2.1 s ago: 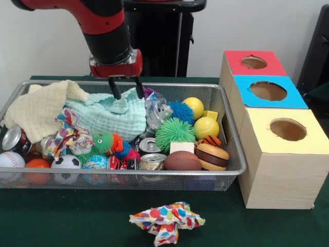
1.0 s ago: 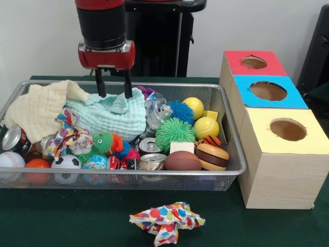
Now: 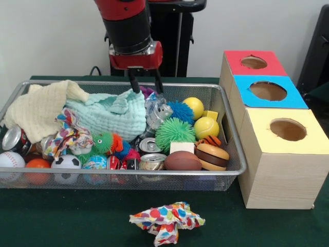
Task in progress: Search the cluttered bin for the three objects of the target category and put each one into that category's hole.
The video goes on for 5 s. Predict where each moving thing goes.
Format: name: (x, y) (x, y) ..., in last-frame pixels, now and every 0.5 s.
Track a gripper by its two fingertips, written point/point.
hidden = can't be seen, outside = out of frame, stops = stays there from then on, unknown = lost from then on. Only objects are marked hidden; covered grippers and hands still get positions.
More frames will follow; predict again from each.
gripper: (153, 92)/(136, 93) (167, 94)/(151, 95) (162, 90)/(146, 90) (154, 87)/(138, 86) (154, 88)/(138, 87) (150, 89)/(135, 88) (151, 91)/(136, 90) (150, 93)/(136, 92) (154, 95)/(139, 94) (158, 96)/(144, 95) (159, 96)/(145, 95)

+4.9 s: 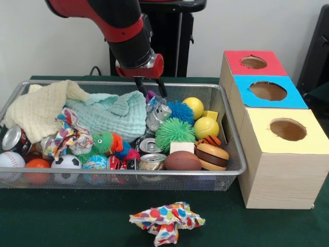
crumpled clear and blue plastic wrapper: (155, 106) (154, 106) (153, 107) (153, 108) (152, 108) (150, 92) (155, 67) (185, 56) (224, 58) (249, 70) (262, 80)
gripper: (159, 96)/(145, 95) (159, 100)/(144, 99) (159, 110)/(144, 109) (154, 110)/(152, 110) (152, 109)/(150, 108) (150, 86)/(148, 86) (154, 62)/(151, 62) (192, 51)/(190, 51) (224, 54)/(222, 54) (254, 69)/(251, 69) (266, 79)/(263, 79)

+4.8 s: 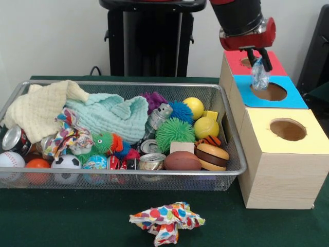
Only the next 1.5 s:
crumpled clear and blue plastic wrapper: (260, 75) (265, 84) (266, 92) hidden
gripper: (261, 71)/(259, 72) (264, 82)/(261, 82) (267, 87)/(249, 87) (262, 87)/(244, 87)

